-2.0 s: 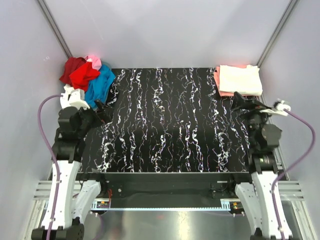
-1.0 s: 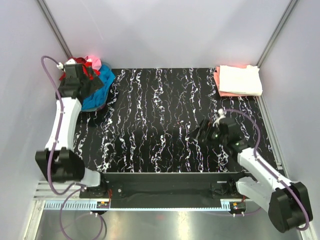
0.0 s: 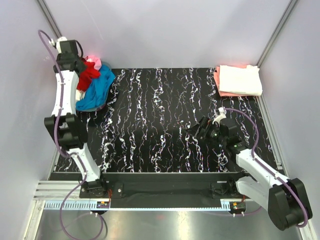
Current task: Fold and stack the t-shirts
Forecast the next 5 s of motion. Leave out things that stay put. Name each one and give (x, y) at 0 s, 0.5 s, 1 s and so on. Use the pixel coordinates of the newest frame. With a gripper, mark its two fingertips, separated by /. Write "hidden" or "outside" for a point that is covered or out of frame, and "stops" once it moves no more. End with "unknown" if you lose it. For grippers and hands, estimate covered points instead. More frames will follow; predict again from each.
bright red t-shirt: (86, 75) (117, 81) (146, 139) (146, 139) (146, 139) (146, 137) (150, 125) (159, 133) (166, 127) (167, 126) (169, 126)
left gripper: (84, 65)/(86, 67) (102, 70)/(104, 72) (131, 112)/(140, 130) (131, 133)/(137, 153) (132, 139)/(138, 159) (132, 140)/(137, 161) (135, 141)/(139, 162) (169, 151)/(164, 170) (175, 152)/(167, 169) (182, 153)/(171, 168) (172, 151)/(164, 157)
right gripper: (203, 117)/(187, 131) (219, 114)/(201, 123) (209, 121)/(196, 135) (173, 145)/(171, 164) (166, 149)/(166, 163) (166, 151)/(167, 155) (186, 92)/(185, 95) (204, 114)/(203, 117) (214, 97)/(213, 100) (213, 96)/(212, 99) (219, 94)/(218, 97)

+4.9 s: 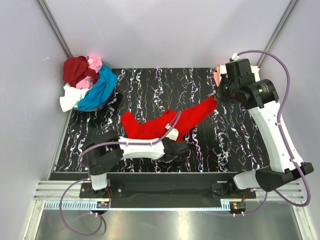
bright red t-shirt: (167, 125) (177, 131) (181, 140) (183, 147) (183, 147) (183, 147) (184, 146) (181, 139) (203, 142) (168, 134) (171, 134)
left gripper: (178, 156)/(169, 162) (147, 131)/(147, 135) (157, 141)/(154, 145) (170, 151)/(164, 157) (182, 161)/(179, 165) (176, 158)/(174, 160) (162, 149)/(159, 151) (111, 120)/(112, 123) (113, 107)/(114, 110) (119, 82)/(127, 93) (122, 104)/(129, 121)
right gripper: (215, 95)/(215, 98) (232, 88)/(232, 91) (228, 94)/(228, 97) (225, 99)/(226, 102) (225, 103)/(226, 106) (224, 103)/(226, 106) (229, 102)/(230, 104) (270, 117)/(270, 121) (290, 90)/(292, 95) (205, 73)/(218, 84) (212, 79)/(222, 93)

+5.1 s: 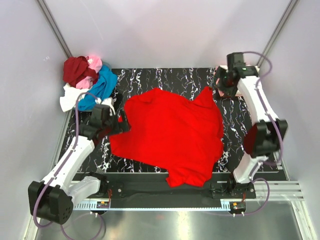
bright red t-shirt: (172, 134) (172, 134) (172, 134) (172, 134) (172, 134) (172, 134) (172, 134) (172, 134) (172, 134) (170, 133) (163, 129)
left gripper: (122, 110)/(130, 130) (123, 119)/(130, 138) (125, 131)/(125, 144) (124, 134)/(123, 145) (125, 140)/(124, 144) (123, 141)/(122, 144) (119, 139)/(118, 142) (117, 138)/(115, 141) (116, 137)/(114, 140) (113, 135)/(112, 138) (103, 123)/(103, 126)
right gripper: (214, 80)/(223, 96) (210, 115)/(225, 125) (207, 130)/(223, 140) (206, 132)/(223, 142) (206, 133)/(223, 143) (206, 134)/(223, 144) (194, 161)/(210, 165) (185, 180)/(205, 181) (178, 178)/(198, 179) (177, 176)/(184, 177) (190, 148)/(195, 151)

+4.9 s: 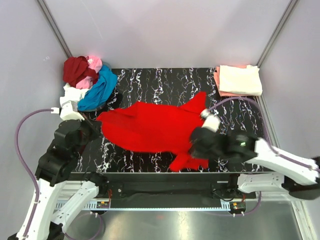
bright red t-shirt: (162, 129) (168, 129) (168, 129) (168, 129) (168, 129) (168, 129) (170, 128) (174, 128) (177, 137) (182, 160) (164, 142)
left gripper: (101, 122)/(101, 125) (119, 131)/(118, 134) (120, 133)/(119, 136) (121, 134)/(119, 137) (121, 135)/(120, 138) (122, 135)/(120, 138) (117, 128)/(116, 130) (101, 114)/(101, 116) (84, 110)/(85, 112) (80, 98)/(82, 100) (121, 80)/(125, 97)
right gripper: (190, 151)/(193, 155) (187, 121)/(207, 126) (200, 143)/(216, 146) (192, 149)/(206, 151) (182, 151)/(196, 151) (180, 150)/(189, 150) (190, 139)/(194, 140) (225, 125)/(227, 127) (266, 120)/(266, 123) (261, 88)/(261, 92) (198, 79)/(209, 81)

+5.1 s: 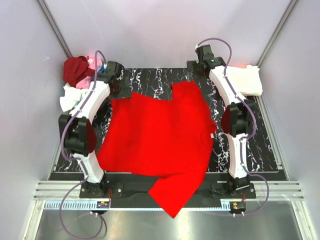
bright red t-shirt: (162, 139) (162, 139) (162, 139) (162, 139) (164, 126) stops
left gripper: (127, 78)/(131, 96) (109, 97)/(118, 117) (118, 115)/(125, 134) (121, 115)/(128, 133) (121, 105)/(129, 122) (118, 118)/(119, 134) (114, 134)/(107, 150) (111, 144)/(102, 158) (110, 145)/(104, 155) (109, 146)/(106, 153) (109, 146)/(107, 151)
right gripper: (189, 77)/(201, 79) (197, 99)/(212, 105) (194, 117)/(211, 125) (190, 108)/(205, 113) (191, 93)/(205, 100) (190, 110)/(205, 117) (189, 131)/(206, 138) (189, 151)/(206, 156) (188, 170)/(203, 171) (184, 189)/(201, 189) (179, 191)/(197, 191)

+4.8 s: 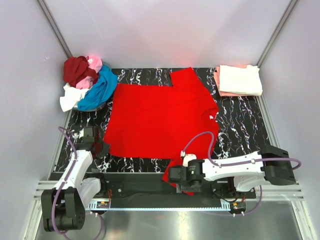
bright red t-shirt: (165, 125) (165, 125) (165, 125) (165, 125) (164, 124) (164, 121) (164, 116) (165, 112) (165, 109) stops
left gripper: (109, 146)/(107, 151) (109, 146)/(107, 151) (109, 146)/(107, 151) (109, 146)/(107, 151) (109, 145)/(107, 150) (109, 140)/(108, 144) (111, 130)/(109, 135) (113, 121)/(111, 125) (116, 113)/(108, 121) (119, 118)/(101, 129) (118, 127)/(101, 138)
right gripper: (178, 192)/(197, 191) (180, 189)/(197, 189) (184, 188)/(198, 188) (187, 188)/(193, 188) (189, 180)/(193, 180) (198, 157)/(201, 159) (201, 137)/(205, 139) (205, 117)/(209, 118) (204, 99)/(214, 103) (203, 101)/(222, 109) (205, 121)/(221, 131)

